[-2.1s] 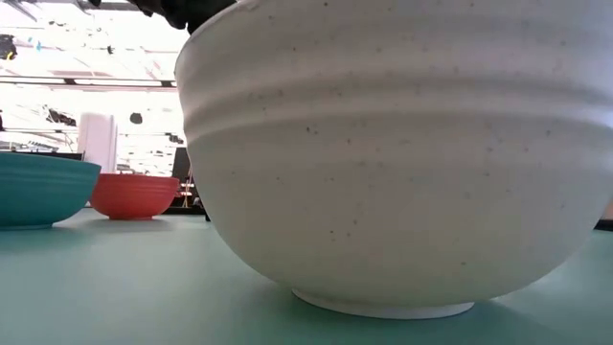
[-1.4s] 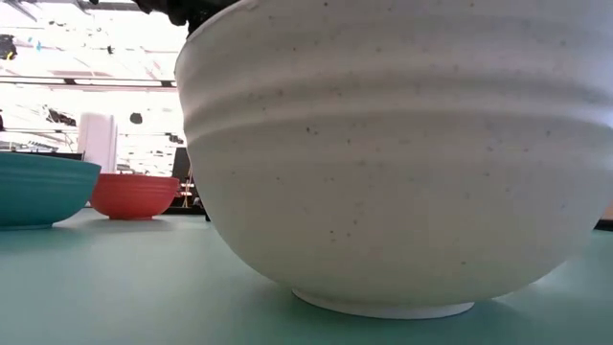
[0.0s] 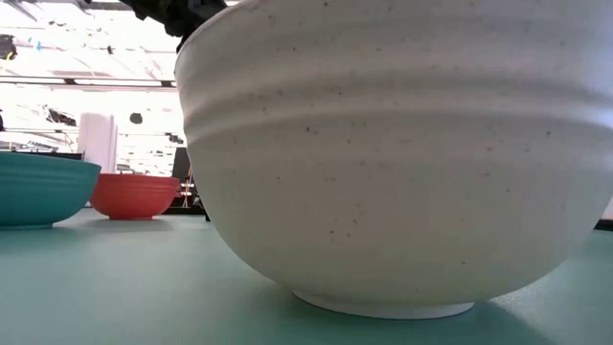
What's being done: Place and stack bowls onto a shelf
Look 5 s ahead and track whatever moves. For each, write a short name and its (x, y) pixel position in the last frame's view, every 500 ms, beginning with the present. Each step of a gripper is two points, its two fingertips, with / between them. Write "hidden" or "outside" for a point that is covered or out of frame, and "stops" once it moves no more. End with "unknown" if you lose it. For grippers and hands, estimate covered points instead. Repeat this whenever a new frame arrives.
white speckled bowl: (400, 146) (400, 146) (400, 146) (400, 146) (400, 146) (400, 146) (400, 146) (400, 146) (400, 146) (381, 143) (350, 123)
left gripper: (193, 77)/(251, 52) (192, 78)/(249, 53) (190, 79)/(248, 54) (189, 80)/(247, 55) (189, 80)/(247, 55) (189, 80)/(247, 55) (189, 80)/(247, 55) (194, 61)/(253, 34) (188, 61)/(247, 32) (190, 61)/(249, 30) (204, 61)/(264, 37)

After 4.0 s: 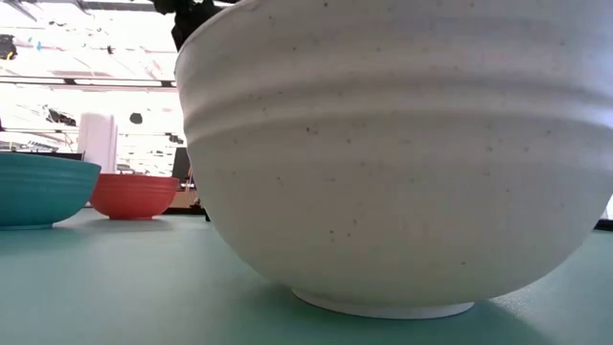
white speckled bowl: (400, 146) (381, 143) (350, 123) (316, 92) (300, 85) (286, 83) (276, 106) (270, 119) (276, 118) (283, 117) (283, 117)
left gripper: (188, 61)/(247, 32) (190, 61)/(249, 30) (204, 61)/(264, 37) (228, 65)/(281, 56) (244, 70)/(272, 64) (255, 78)/(263, 74) (249, 97)/(256, 96) (244, 110)/(254, 108) (244, 107)/(257, 102) (236, 84)/(247, 79) (204, 85)/(216, 80)
right gripper: outside outside (392, 101)/(405, 104) (356, 88)/(366, 90) outside outside outside outside outside outside outside

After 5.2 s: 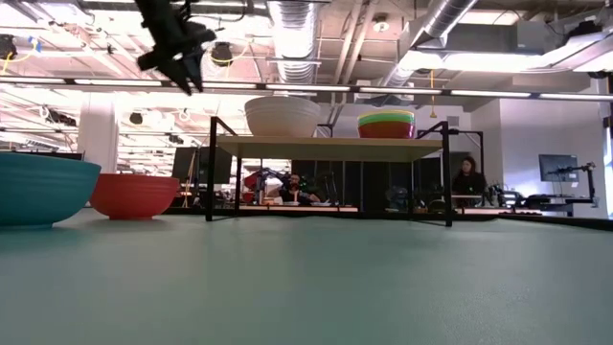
red ribbed bowl: (134, 196) (134, 196) (134, 194) (137, 191) (148, 188) (162, 169) (184, 112) (233, 68) (274, 77) (284, 94) (284, 103)
left gripper: (191, 96)/(202, 92) (141, 143)/(155, 143) (136, 163)/(150, 165) (140, 179)/(149, 180) (140, 176)/(146, 177) (143, 150)/(147, 151) (160, 93)/(164, 92) (201, 58)/(206, 56) (242, 72)/(247, 69) (244, 80)/(251, 76) (214, 78)/(223, 73)

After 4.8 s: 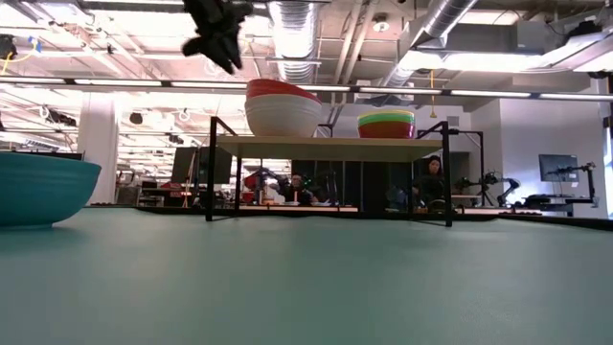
teal ribbed bowl: (31, 190) (31, 190) (31, 190) (31, 190) (31, 190) (74, 164) (50, 167) (73, 166) (79, 173) (140, 140) (201, 107)
left gripper: (232, 75)/(241, 69) (186, 83)/(194, 79) (141, 92)/(148, 89) (96, 101)/(101, 99) (85, 98)/(90, 96) (83, 98)/(89, 96) (79, 98)/(84, 96) (31, 132)/(45, 128) (46, 136)/(56, 134) (81, 97)/(89, 95) (116, 59)/(123, 56)
right gripper: outside outside outside (149, 117)/(177, 144) (80, 145)/(108, 172) (117, 206)/(138, 217) (103, 199)/(117, 206) (108, 190)/(134, 208) (139, 193)/(174, 208) (196, 151)/(221, 162) (254, 110)/(267, 115)

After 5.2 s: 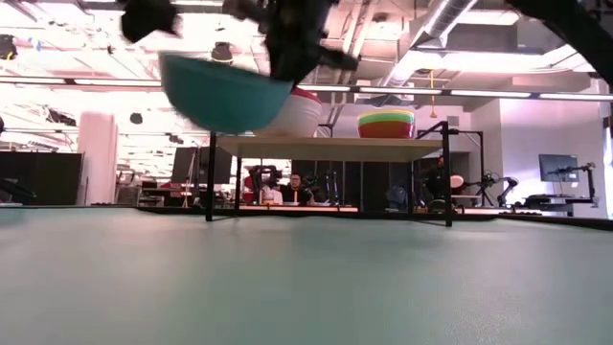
teal ribbed bowl: (225, 94) (254, 66) (278, 45) (283, 50) (288, 55) (284, 47) (279, 59) (275, 76) (277, 97) stops
left gripper: (130, 43)/(137, 40) (174, 38)/(194, 36) (211, 36)/(240, 34) (218, 44)/(244, 40) (224, 53)/(247, 47) (226, 56)/(245, 50) (238, 60)/(250, 56) (251, 66)/(257, 63) (255, 86)/(261, 84) (227, 79)/(247, 73) (144, 44)/(182, 51)
right gripper: (277, 94)/(285, 97) (303, 64)/(312, 67) (325, 40)/(333, 43) (328, 41)/(336, 44) (331, 43)/(338, 45) (327, 39)/(339, 43) outside outside outside outside (308, 30)/(329, 44)

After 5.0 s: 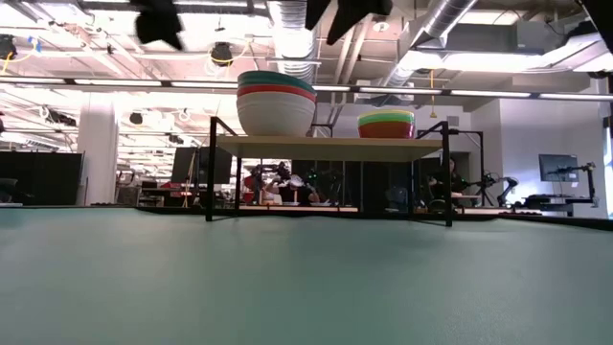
blue ribbed bowl: hidden hidden hidden hidden hidden (159, 10) (249, 15) (265, 66) (277, 82) stops
left gripper: (144, 44)/(182, 51) (14, 92)/(69, 84) (5, 116)/(56, 103) (0, 115)/(18, 108) outside outside outside (238, 61)/(247, 58) (239, 67)/(258, 64) (220, 25)/(254, 25) (203, 23)/(208, 23)
right gripper: (308, 30)/(329, 44) (297, 37)/(317, 52) (298, 37)/(318, 52) (297, 36)/(318, 52) outside outside outside outside outside (358, 1)/(382, 9) (422, 13)/(427, 14)

